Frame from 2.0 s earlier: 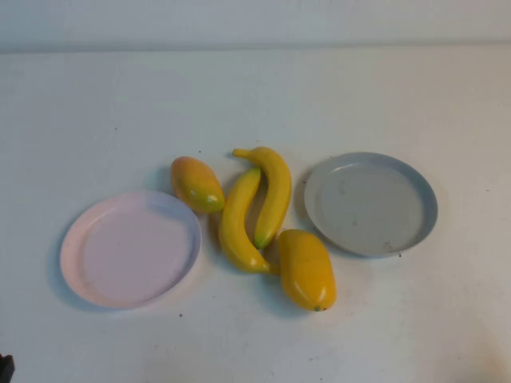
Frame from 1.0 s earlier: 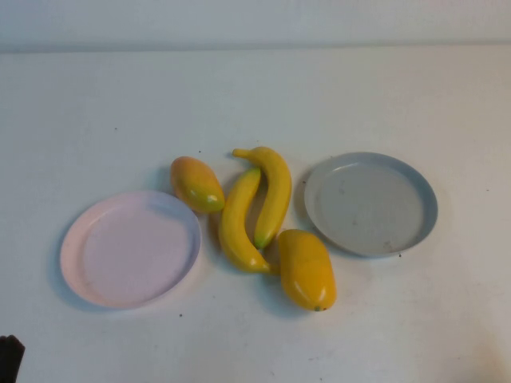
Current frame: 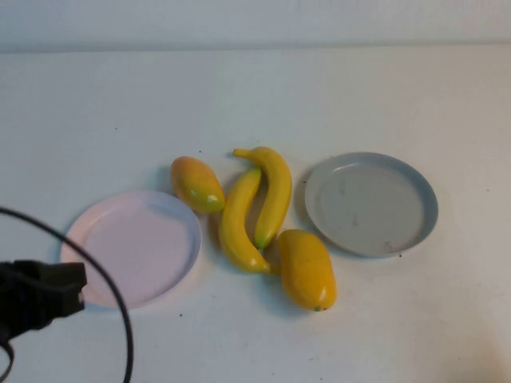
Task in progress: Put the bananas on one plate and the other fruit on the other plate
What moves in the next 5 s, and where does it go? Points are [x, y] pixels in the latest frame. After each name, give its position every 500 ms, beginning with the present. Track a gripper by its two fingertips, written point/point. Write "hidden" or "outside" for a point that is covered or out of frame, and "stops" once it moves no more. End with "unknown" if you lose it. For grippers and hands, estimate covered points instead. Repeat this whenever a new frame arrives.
orange-green mango: [197, 184] [197, 184] [197, 184] [197, 184] [198, 186] [188, 173] [176, 156] [164, 139] [117, 223] [97, 251] [88, 257]
robot's left gripper: [78, 275]/[78, 275] [155, 198]/[155, 198] [191, 156]/[210, 158] [176, 174]/[224, 171] [175, 177]/[221, 176] [179, 184]/[221, 184] [179, 160]/[216, 166] [146, 130]/[187, 142] [84, 228]/[124, 248] [79, 245]/[122, 261] [90, 204]/[143, 214]

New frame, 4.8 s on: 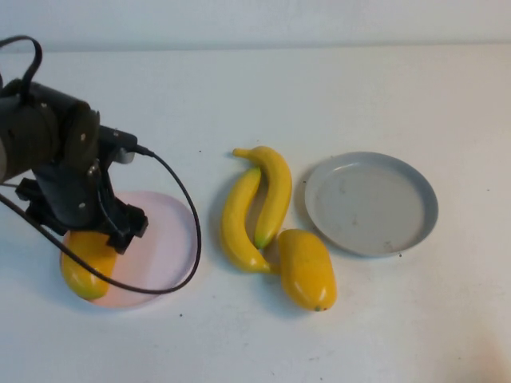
yellow mango: [307, 269] [307, 269] [307, 269] [304, 269] [300, 269] [299, 248] [236, 237] [158, 230] [143, 240] [146, 250] [154, 253]
robot's left gripper: [70, 231]/[121, 247] [179, 212]/[231, 226] [271, 247]/[322, 266] [280, 248]/[332, 263] [281, 260]/[331, 277] [288, 250]/[326, 270] [245, 180]/[284, 203] [125, 221]/[167, 235] [128, 235]/[168, 248] [126, 231]/[172, 246] [128, 183]/[132, 184]

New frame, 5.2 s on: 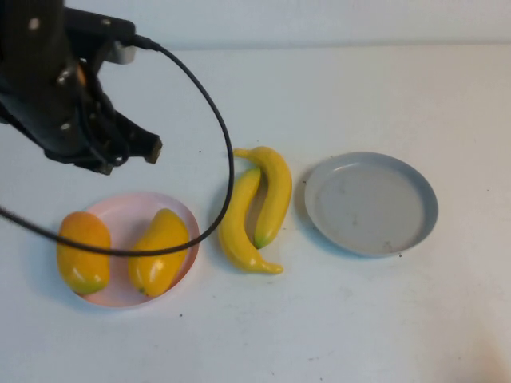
robot's left gripper: [103, 165]/[103, 165] outside outside [5, 294]/[5, 295] outside outside stops
robot's right gripper: outside outside outside outside outside outside outside outside outside outside [432, 220]/[432, 220]

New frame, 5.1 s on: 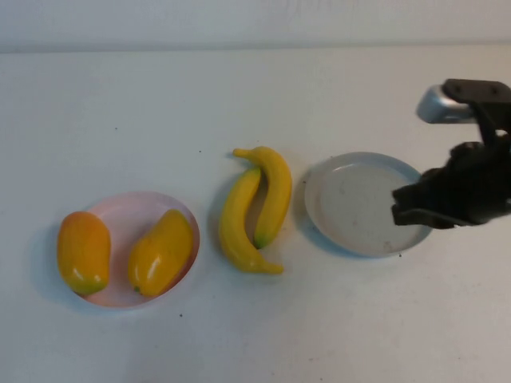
yellow banana: [272, 191] [272, 191] [272, 191] [279, 191] [280, 156] [319, 101] [419, 88] [428, 198] [410, 203] [408, 196] [402, 196]
robot's right gripper: [401, 215]/[401, 215] [299, 182]/[301, 181] [266, 172]/[296, 166] [269, 186]/[298, 179] [268, 166]/[288, 161] [275, 43]/[300, 38] [420, 73]/[452, 68] [416, 188]/[442, 184] [398, 188]/[422, 186] [395, 186]/[426, 182] [296, 206]/[326, 199]

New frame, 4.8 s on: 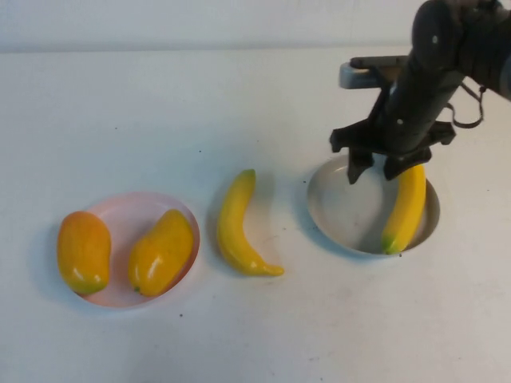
yellow banana: [403, 196] [399, 196] [395, 196] stops
yellow banana: [237, 228] [238, 227] [240, 225] [241, 223] [289, 147] [326, 143] [340, 172] [341, 183] stops
robot's right gripper: [352, 178]/[383, 176] [229, 228]/[265, 214] [215, 249]/[251, 237] [222, 250]/[244, 242] [247, 153]/[271, 152] [305, 157]/[328, 161] [320, 183]/[344, 187] [314, 193]/[346, 198] [323, 137]/[340, 138] [432, 145]/[433, 145] [506, 211]/[506, 211]

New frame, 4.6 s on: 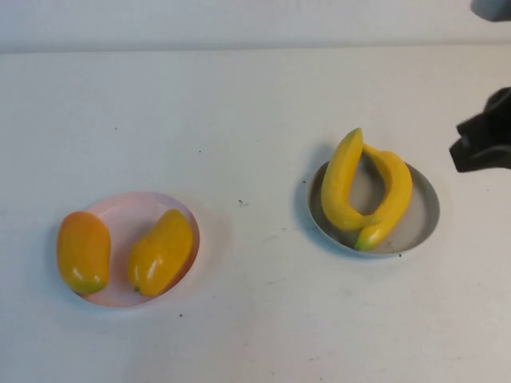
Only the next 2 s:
robot's right gripper: [463, 155]/[463, 155] outside outside outside outside

